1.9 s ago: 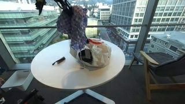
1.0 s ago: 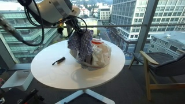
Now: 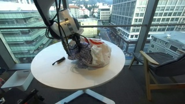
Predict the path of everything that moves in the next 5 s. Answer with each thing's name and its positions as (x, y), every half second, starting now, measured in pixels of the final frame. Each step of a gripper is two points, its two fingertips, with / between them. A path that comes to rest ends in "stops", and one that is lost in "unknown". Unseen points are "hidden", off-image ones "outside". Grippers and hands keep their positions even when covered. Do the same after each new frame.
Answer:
purple checkered cloth: (81, 54) (86, 55) stops
gripper: (81, 49)/(81, 48) (90, 49)/(90, 48) (92, 52)/(92, 51) (91, 54)/(90, 52) (87, 44)/(85, 43) (68, 44)/(65, 45) (57, 56)/(52, 55) (57, 62)/(51, 61) (59, 62)/(52, 61) (64, 61)/(58, 60) (65, 60)/(62, 59)

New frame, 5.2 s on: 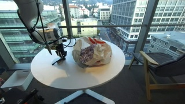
black sunglasses: (59, 61) (61, 55) (67, 44) (75, 42) (83, 49) (85, 52) (85, 55) stops
gripper: (65, 60)/(63, 59) (67, 56)/(65, 55) (72, 42)/(70, 42) (84, 42)/(82, 42) (90, 51)/(88, 50) (94, 50)/(91, 49) (96, 44)/(90, 45) (84, 41)/(77, 41) (81, 45)/(72, 44) (83, 49)/(74, 49) (83, 51)/(75, 52)

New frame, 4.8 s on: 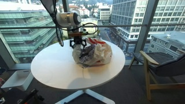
purple checkered cloth: (88, 54) (88, 54) (87, 54) (81, 54) (70, 53) (64, 52) (59, 53) (55, 55) (54, 55) (55, 55) (57, 55)
white and red plastic bag: (92, 52) (92, 52) (91, 53) (87, 53) (78, 53) (72, 52) (67, 52) (65, 54) stops
black sunglasses: (84, 55) (84, 55) (83, 55) (79, 55) (68, 53) (61, 53) (54, 56) (49, 61) (49, 61) (49, 61) (51, 60)
gripper: (84, 50)/(75, 51) (82, 52)/(77, 52) (74, 53)/(74, 53) (62, 46)/(61, 45) (55, 35)/(54, 34) (54, 25)/(53, 24) (57, 33)/(55, 32) (67, 35)/(60, 34) (69, 43)/(62, 43) (70, 51)/(63, 51) (75, 54)/(70, 55)

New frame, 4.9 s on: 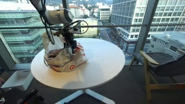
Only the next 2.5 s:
purple checkered cloth: (55, 55) (61, 54) (67, 53) hidden hidden (76, 49)
white and red plastic bag: (64, 53) (66, 53) (71, 51) (73, 47) (74, 44) (74, 45)
black sunglasses: (49, 61) (54, 60) hidden hidden hidden hidden
gripper: (74, 54)/(68, 54) (79, 52)/(78, 53) (88, 43)/(88, 43) (89, 23)/(89, 23) (88, 22)/(88, 23) (86, 31)/(85, 32)

